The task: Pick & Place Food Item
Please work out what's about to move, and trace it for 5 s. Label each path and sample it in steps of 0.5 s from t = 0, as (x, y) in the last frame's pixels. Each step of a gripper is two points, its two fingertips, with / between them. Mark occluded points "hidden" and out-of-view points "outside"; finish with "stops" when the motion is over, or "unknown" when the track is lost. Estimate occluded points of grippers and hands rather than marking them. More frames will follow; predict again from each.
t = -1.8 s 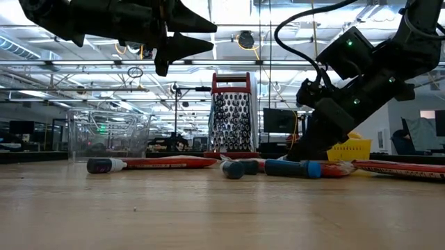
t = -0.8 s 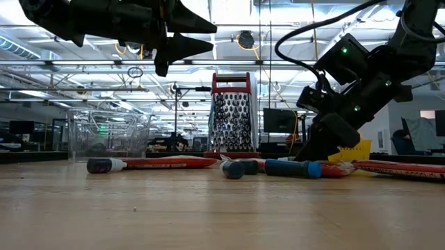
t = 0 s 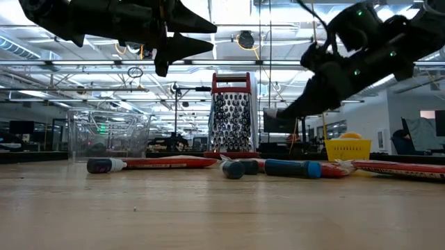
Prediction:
small dark bottle with white cap: (280, 114) (280, 89) (280, 65) (280, 55) (280, 55) (280, 56) (280, 58) (277, 49) hidden (232, 160) (231, 160)
robot's left gripper: (214, 46)/(217, 29) (214, 46)/(217, 29) (214, 49)/(218, 29) (246, 54)/(255, 32) (267, 64)/(280, 45) (268, 67)/(281, 49) (273, 60)/(278, 52) (272, 53)/(275, 49) (239, 15)/(239, 12) (207, 2)/(207, 0) (212, 29)/(215, 22)
robot's right gripper: (284, 116)/(284, 116) (284, 63)/(282, 67) (286, 58)/(283, 62) (286, 58)/(283, 62) (286, 59)/(283, 63) (286, 59)/(283, 63) (286, 59)/(283, 63) (286, 60)/(283, 65) (289, 64)/(284, 71) (286, 78)/(282, 84) (245, 125)/(248, 127)

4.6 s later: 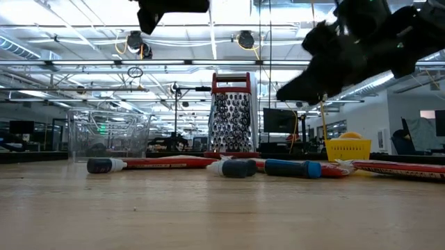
small dark bottle with white cap: (232, 160) (231, 160) (230, 159) (230, 158) (236, 100) (245, 60) (251, 40) (252, 40) (219, 37) (141, 25) hidden
robot's left gripper: (209, 8)/(209, 6) (211, 33)/(215, 24) (209, 36)/(216, 23) (209, 36)/(216, 22) (210, 39)/(218, 24) (244, 45)/(256, 24) (251, 41)/(259, 25) (253, 38)/(256, 31) (240, 32)/(242, 26) (131, 30)/(131, 20) outside
robot's right gripper: (280, 91)/(278, 95) (237, 135)/(243, 136) (227, 163)/(235, 162) (231, 164)/(234, 163) (240, 112)/(241, 113) (259, 41)/(257, 45) (260, 41)/(257, 45) (261, 39)/(258, 44) (263, 41)/(258, 50) (269, 60)/(264, 70) (278, 91)/(274, 98)

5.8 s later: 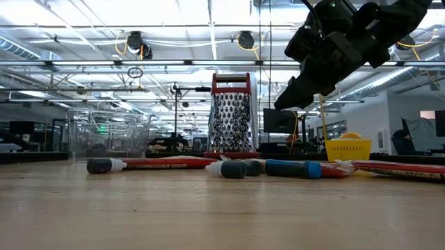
dark tube with blue cap: (293, 169) (293, 169) (293, 169) (293, 169) (293, 169) (289, 167) (274, 103) (260, 47) (258, 37) stops
robot's left gripper: outside outside (180, 1)/outside (206, 28)/(204, 7) (206, 38)/(204, 18) (205, 39)/(204, 20) (205, 40)/(204, 20) (211, 36)/(209, 15) (235, 42)/(237, 18) (247, 45)/(251, 23) (249, 43)/(253, 22)
robot's right gripper: (282, 98)/(277, 104) (276, 87)/(273, 95) (307, 31)/(293, 48) (302, 70)/(295, 81) (304, 156)/(297, 157) (298, 169)/(296, 168) (283, 110)/(281, 112) (267, 41)/(265, 45) stops

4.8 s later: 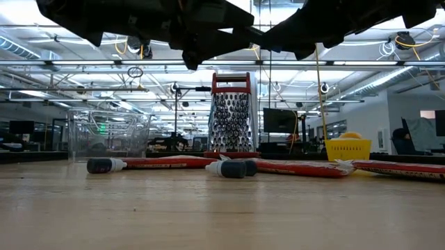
dark tube with blue cap: (258, 37) (258, 38) (258, 38) (249, 29) (228, 5) hidden hidden hidden hidden hidden hidden
robot's left gripper: (249, 42)/(253, 21) (249, 40)/(252, 25) (250, 37)/(251, 29) (250, 36)/(251, 30) (227, 5)/outside outside outside outside outside outside outside
robot's right gripper: (266, 41)/(264, 44) (267, 41)/(264, 45) (267, 41)/(264, 45) (267, 41)/(264, 45) (291, 15)/(284, 27) (310, 6)/(302, 19) (311, 7)/(303, 19) (311, 7)/(303, 20) (311, 9)/(303, 21) (294, 27)/(288, 39) (266, 124)/(260, 127)

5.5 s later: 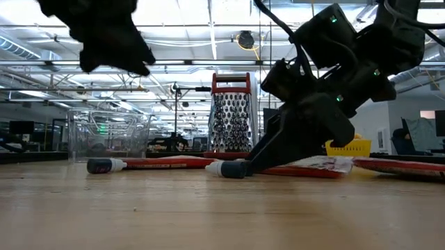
small dark bottle with white cap: (241, 168) (241, 168) (240, 168) (238, 158) (233, 110) (241, 59) (241, 47) (240, 41) (239, 38) (236, 34) (234, 32)
robot's left gripper: (151, 74)/(156, 63) (163, 119)/(170, 112) (170, 118)/(178, 110) (183, 106)/(190, 97) (186, 103)/(193, 93) (211, 63)/(216, 50) (231, 60)/(237, 37) (234, 59)/(241, 41) (238, 51)/(240, 38) (241, 37)/(242, 30) (224, 27)/(224, 21)
robot's right gripper: (256, 163)/(251, 161) (255, 159)/(249, 156) (255, 163)/(253, 161) (253, 162)/(253, 162) (244, 104)/(244, 105) (258, 57)/(257, 59) (258, 49)/(256, 51) (257, 39)/(256, 42) (258, 39)/(256, 41) (258, 39)/(257, 41) (265, 48)/(260, 56)

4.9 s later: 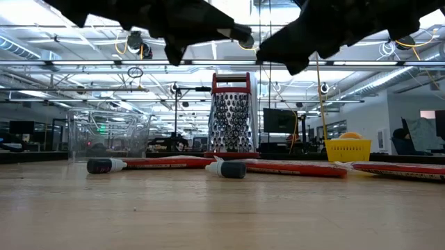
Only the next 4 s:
robot's left gripper: (232, 32)/(232, 26) outside outside outside outside outside (114, 58)/(112, 20) (173, 44)/(171, 17) (140, 59)/(132, 35)
robot's right gripper: (263, 46)/(259, 53) (265, 48)/(260, 58) (265, 48)/(259, 58) (265, 48)/(259, 58) (265, 49)/(259, 59) (258, 73)/(253, 82) (241, 149)/(238, 152) (239, 168)/(239, 166) (237, 166)/(237, 165)

